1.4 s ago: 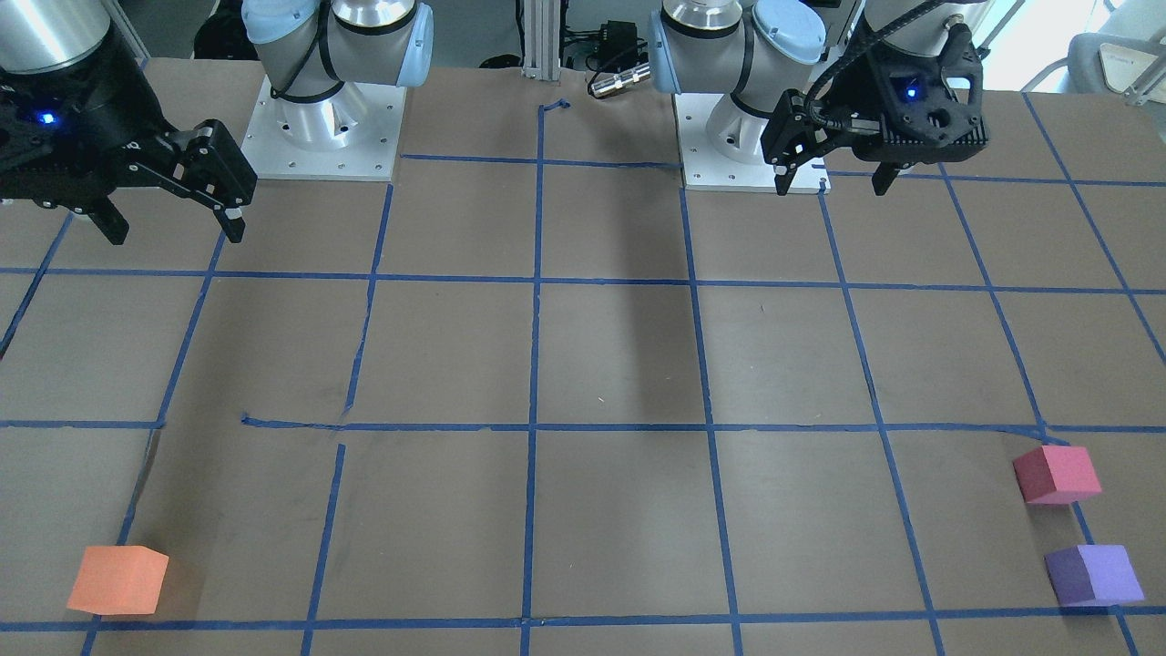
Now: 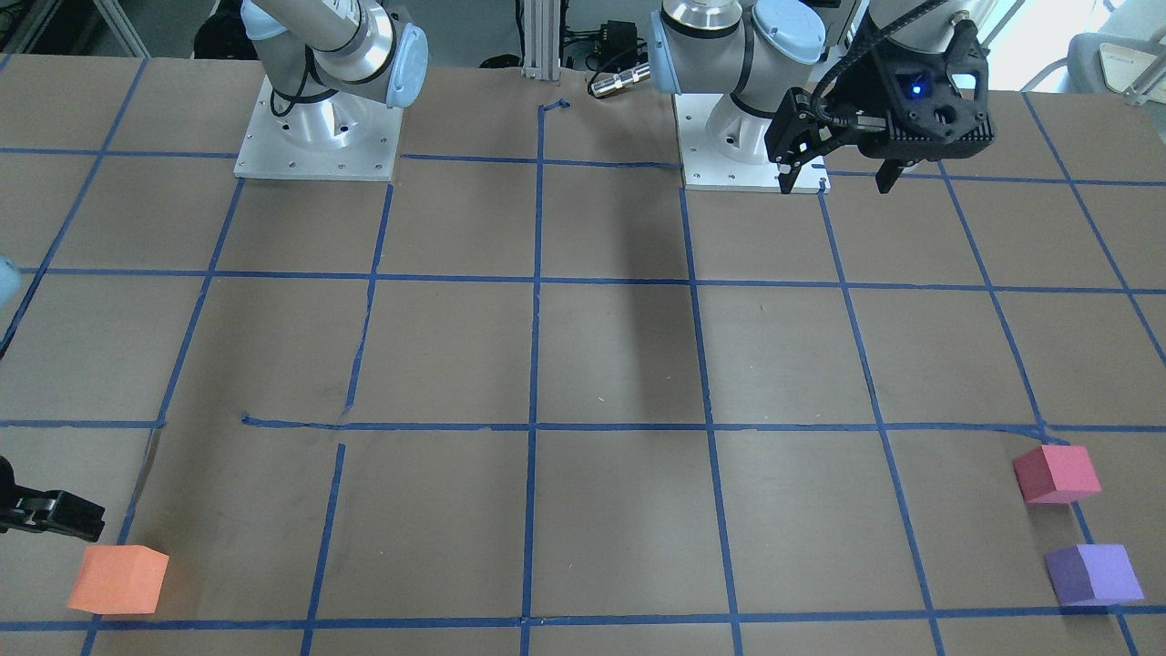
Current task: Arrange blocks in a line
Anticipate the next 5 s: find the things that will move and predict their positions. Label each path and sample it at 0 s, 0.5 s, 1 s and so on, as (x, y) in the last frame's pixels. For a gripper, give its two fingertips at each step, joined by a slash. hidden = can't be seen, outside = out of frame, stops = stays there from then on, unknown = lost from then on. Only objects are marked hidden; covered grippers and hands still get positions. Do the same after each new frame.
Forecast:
orange block: (118, 579) (118, 579) (118, 579) (119, 581) (162, 579) (279, 566) (395, 554) (470, 542) (512, 529) (552, 518) (554, 518)
robot's left gripper: (874, 189)/(786, 191) (875, 189)/(786, 191) (875, 189)/(786, 191) (874, 188)/(785, 190) (874, 187)/(785, 189) (874, 187)/(786, 189) (874, 186)/(785, 188) (870, 190)/(782, 191) (865, 219)/(777, 219) (857, 293)/(774, 296) (831, 399)/(755, 403)
robot's right gripper: (95, 530)/(12, 521) (130, 556)/(47, 552) (152, 565)/(73, 564) (165, 569)/(94, 576) (153, 575)/(103, 581) (233, 580)/(180, 586) (411, 553)/(362, 551) (528, 508)/(481, 509) (565, 506)/(521, 509) (571, 510)/(528, 513) (577, 508)/(535, 512)

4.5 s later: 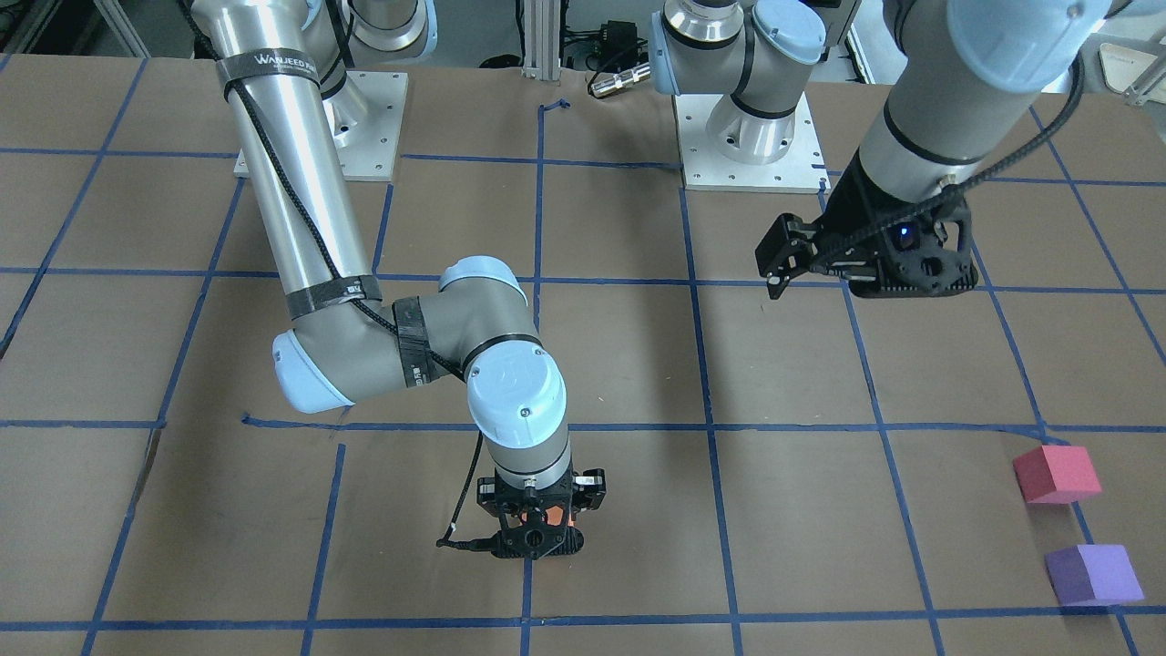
orange block: (552, 518) (554, 518) (556, 518) (556, 518) (556, 518) (556, 518) (556, 518) (567, 521) (588, 528) (745, 522) (901, 515)
robot's left gripper: (858, 288)/(774, 290) (832, 396)/(756, 400) (817, 449)/(745, 451) (806, 458)/(736, 460) (749, 487)/(678, 488) (631, 517)/(557, 519) (586, 518)/(514, 520) (587, 519)/(523, 522) (599, 524)/(559, 527) (748, 525)/(708, 533) (932, 507)/(891, 513)
robot's right gripper: (571, 510)/(527, 513) (577, 508)/(535, 512) (579, 508)/(531, 512) (582, 504)/(507, 510) (447, 469)/(362, 464) (326, 366)/(231, 359) (268, 278)/(163, 273) (278, 265)/(176, 262) (281, 262)/(179, 261) (277, 237)/(173, 236) (277, 227)/(174, 226)

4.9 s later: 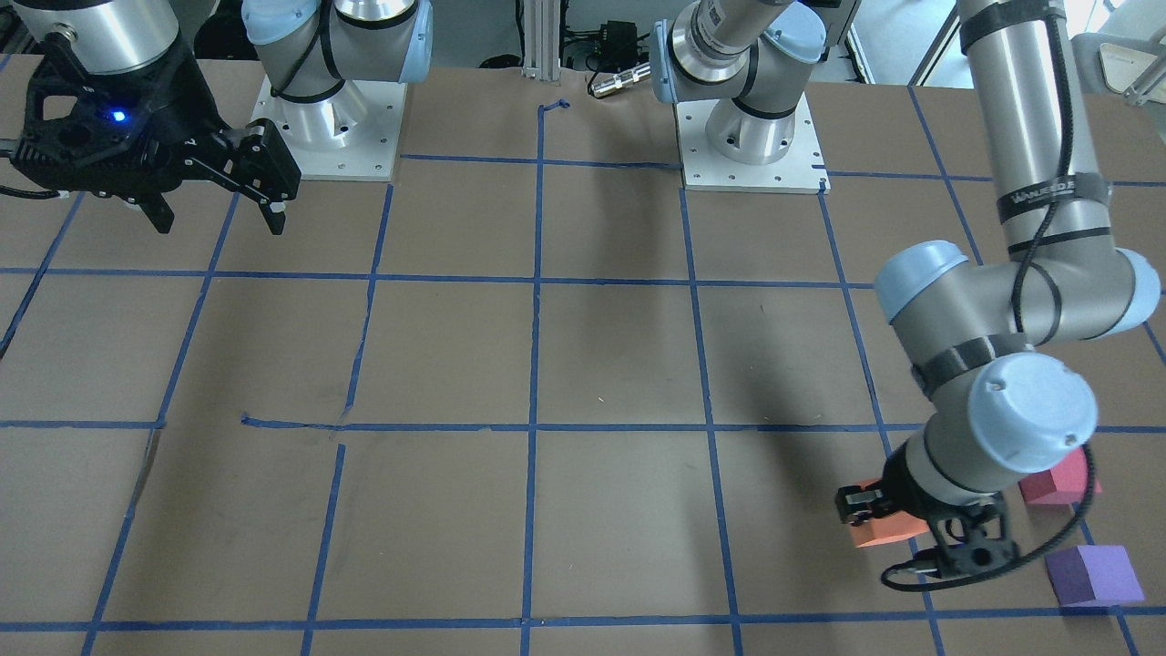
orange block: (885, 516) (961, 515) (1037, 513) (1113, 512) (1110, 515) (1101, 518) (1092, 521) (1085, 522) (1078, 523) stops
robot's left gripper: (896, 510)/(855, 517) (1052, 498)/(1010, 503) (1117, 501)/(1075, 502) (1128, 509)/(1087, 510) (1116, 519)/(1075, 517) (1109, 520)/(1070, 519) (1102, 526)/(1063, 524) (1090, 527)/(1052, 525) (1084, 527)/(1047, 525) stops

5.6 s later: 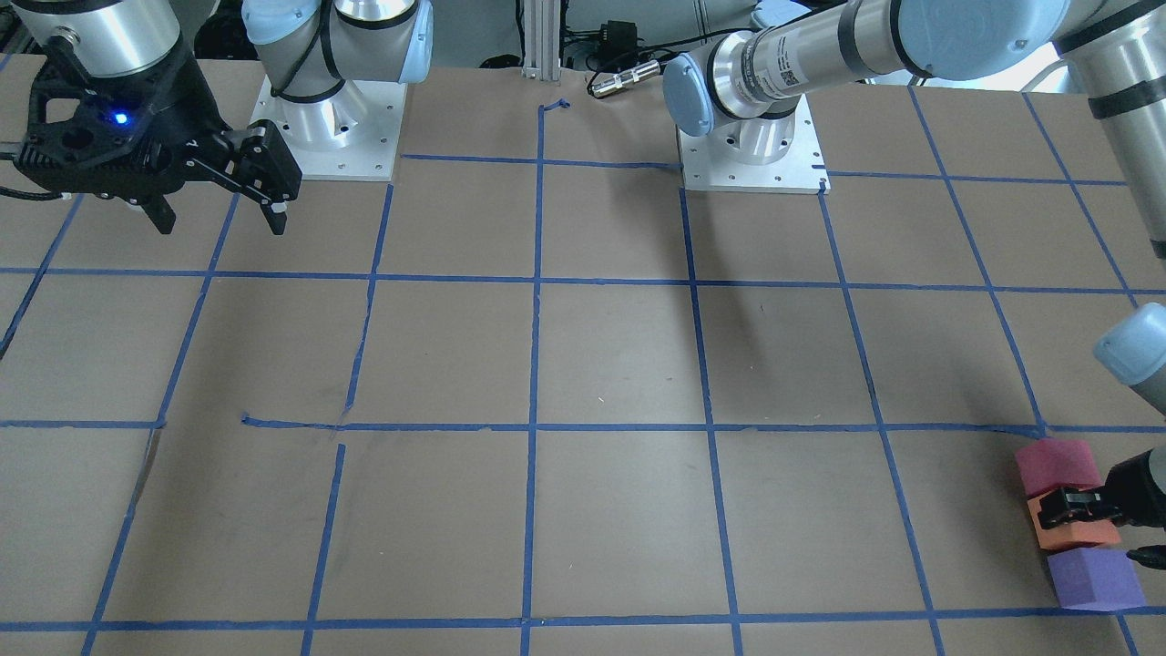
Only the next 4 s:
robot's left gripper: (1081, 524)/(1044, 522) (1075, 527)/(1039, 526) (1114, 517)/(1048, 514) (1164, 416)/(1091, 410) (1126, 313)/(1039, 309) (930, 287)/(837, 284) (859, 272)/(764, 269) stops

